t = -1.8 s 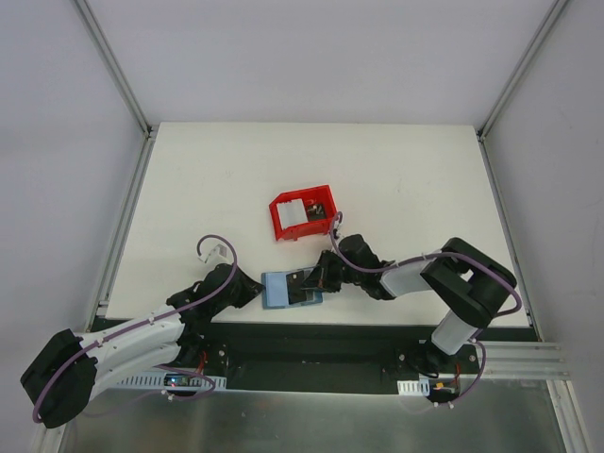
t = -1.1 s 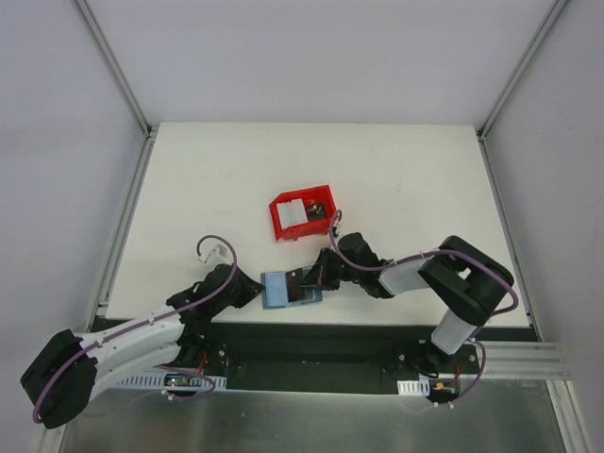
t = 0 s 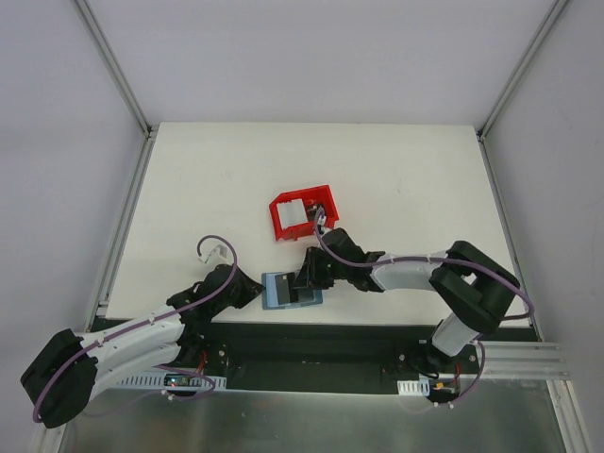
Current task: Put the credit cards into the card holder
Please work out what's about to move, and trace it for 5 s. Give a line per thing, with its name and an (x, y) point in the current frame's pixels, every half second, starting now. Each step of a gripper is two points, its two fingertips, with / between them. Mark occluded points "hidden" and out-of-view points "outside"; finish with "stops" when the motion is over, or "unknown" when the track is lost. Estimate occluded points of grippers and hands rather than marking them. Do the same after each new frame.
black credit card: (288, 288) (286, 288) (281, 290) (286, 290) (289, 290) (289, 290) (290, 290) (295, 291) (300, 291) (312, 291) (311, 291)
robot's right gripper: (293, 285)/(297, 286) (288, 289)/(294, 289) (282, 291)/(288, 290) (285, 286)/(299, 282) (280, 287)/(295, 282) (279, 288)/(296, 282) (280, 288)/(296, 282) (287, 289)/(301, 284) (291, 288)/(305, 283) (305, 285)/(319, 280) (320, 285)/(334, 280)

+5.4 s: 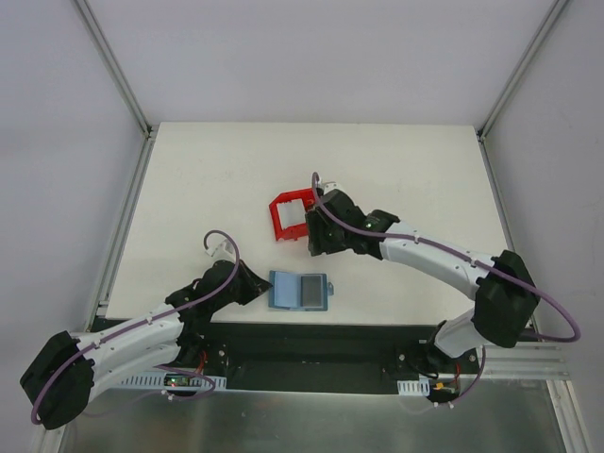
robot's right gripper: (310, 248)/(328, 244) (298, 221)/(319, 218) (289, 212)/(308, 211) (288, 216)/(306, 215) (290, 213)/(302, 213) (293, 214)/(301, 214) (295, 211)/(301, 211) (299, 209)/(300, 209) (304, 208)/(304, 208) (312, 199)/(312, 199) (321, 206)/(321, 206)

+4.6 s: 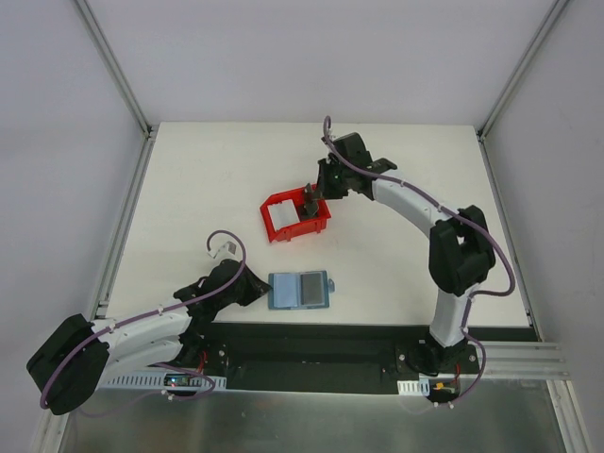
black credit card: (310, 200) (316, 221) (311, 269) (307, 286) (304, 287) (303, 287) (304, 289) stops
robot's right gripper: (314, 197)/(314, 197) (321, 218)/(321, 218) (315, 275)/(315, 275) (311, 285)/(311, 285) (308, 288)/(309, 288) (306, 286)/(306, 286) (307, 285)/(307, 285) (310, 293)/(310, 293) stops

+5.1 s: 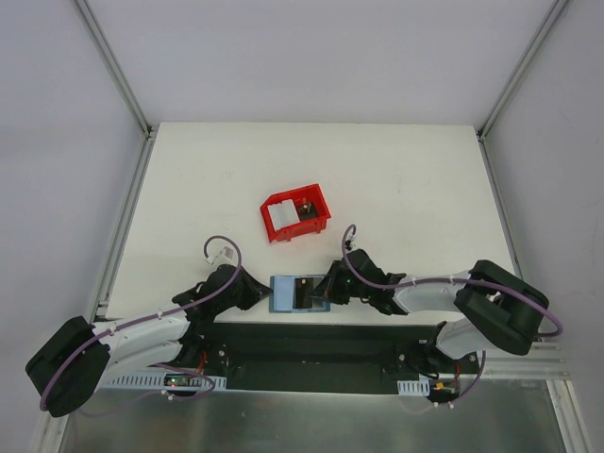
black credit card: (304, 293) (295, 293) stops
robot's right gripper: (310, 295)/(310, 295) (301, 294)/(301, 294) (300, 290)/(305, 290) (295, 291)/(300, 292) (289, 292)/(295, 292) (290, 293)/(296, 293) (300, 292)/(307, 291) (289, 288)/(301, 285) (282, 290)/(295, 285) stops

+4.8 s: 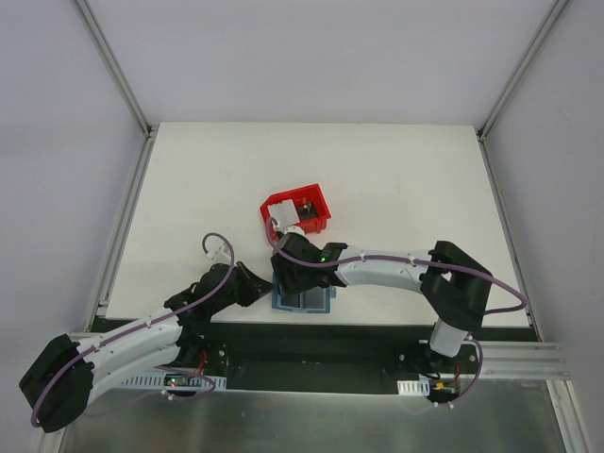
black credit card: (291, 292) (291, 292) (291, 292) (291, 292) (291, 292) (292, 292) (295, 292) (297, 292) (300, 292) (302, 293) (305, 293)
robot's right gripper: (280, 291)/(295, 286) (280, 291)/(295, 286) (284, 292)/(298, 287) (277, 290)/(292, 284) (278, 290)/(293, 285) (281, 291)/(294, 286) (284, 290)/(297, 285) (288, 288)/(300, 283) (290, 287)/(301, 282) (297, 286)/(308, 281) (297, 286)/(308, 281)

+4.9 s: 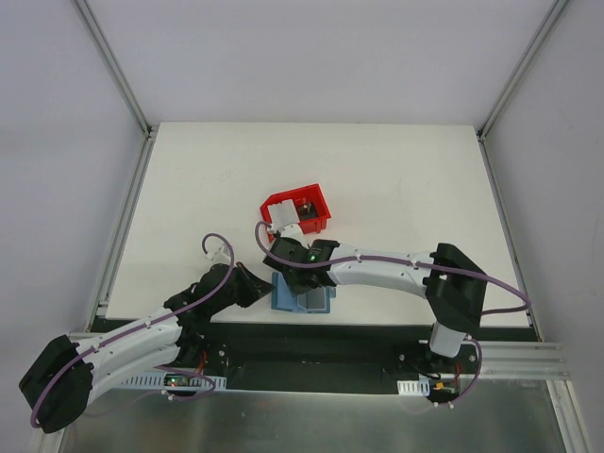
robot's right gripper: (298, 286)/(309, 281) (300, 286)/(310, 280) (307, 286)/(316, 281) (306, 289)/(314, 285) (313, 296)/(324, 293) (312, 297)/(321, 293) (308, 294)/(313, 291) (296, 295)/(301, 292) (272, 296)/(279, 293) (287, 260)/(299, 256) (294, 231)/(309, 228)

